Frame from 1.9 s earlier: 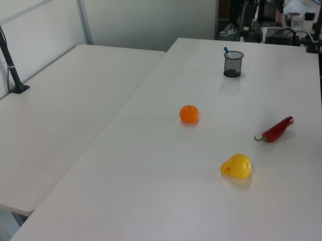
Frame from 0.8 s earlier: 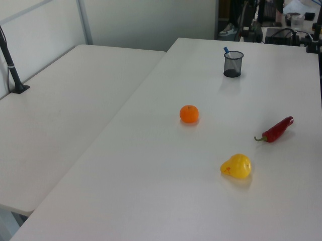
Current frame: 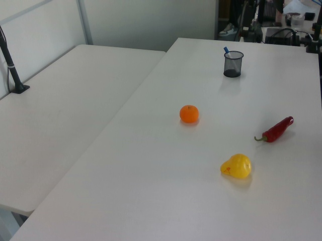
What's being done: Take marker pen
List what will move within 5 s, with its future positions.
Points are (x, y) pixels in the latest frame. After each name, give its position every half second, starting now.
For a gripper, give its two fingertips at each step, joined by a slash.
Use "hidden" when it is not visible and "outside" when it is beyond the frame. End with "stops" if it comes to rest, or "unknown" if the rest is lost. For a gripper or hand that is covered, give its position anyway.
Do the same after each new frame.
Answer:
black robot gripper: (236, 41)/(249, 33) (230, 36)/(240, 28) (227, 33)/(236, 25) (223, 32)/(232, 26) (220, 37)/(229, 30) (220, 42)/(228, 35) (224, 45)/(231, 39) (225, 49)/(232, 42) (225, 51)/(232, 44) (226, 52)/(229, 47) (226, 50)/(228, 48)

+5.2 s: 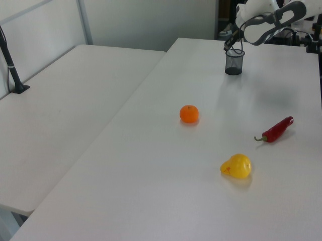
blue and white marker pen: (232, 59) (235, 44) (236, 28) (233, 30) (225, 46) (222, 78) (225, 100) (230, 115) (233, 120) (230, 129) (228, 133)
black robot gripper: (225, 50)/(227, 48) (227, 34)/(229, 32) (229, 18)/(231, 16) (225, 20)/(227, 17) (215, 37)/(218, 34) (209, 70)/(212, 67) (212, 94)/(214, 92) (216, 111)/(218, 108) (219, 117)/(221, 113) (216, 121)/(222, 111) (218, 106)/(225, 93)

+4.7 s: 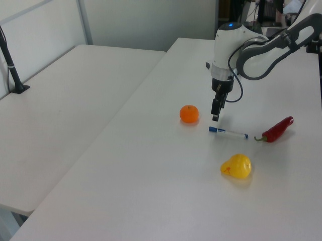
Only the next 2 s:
black robot gripper: (215, 120)/(222, 107) (220, 95)/(228, 82) (230, 62)/(242, 51) (242, 41)/(257, 34) (237, 42)/(250, 34)

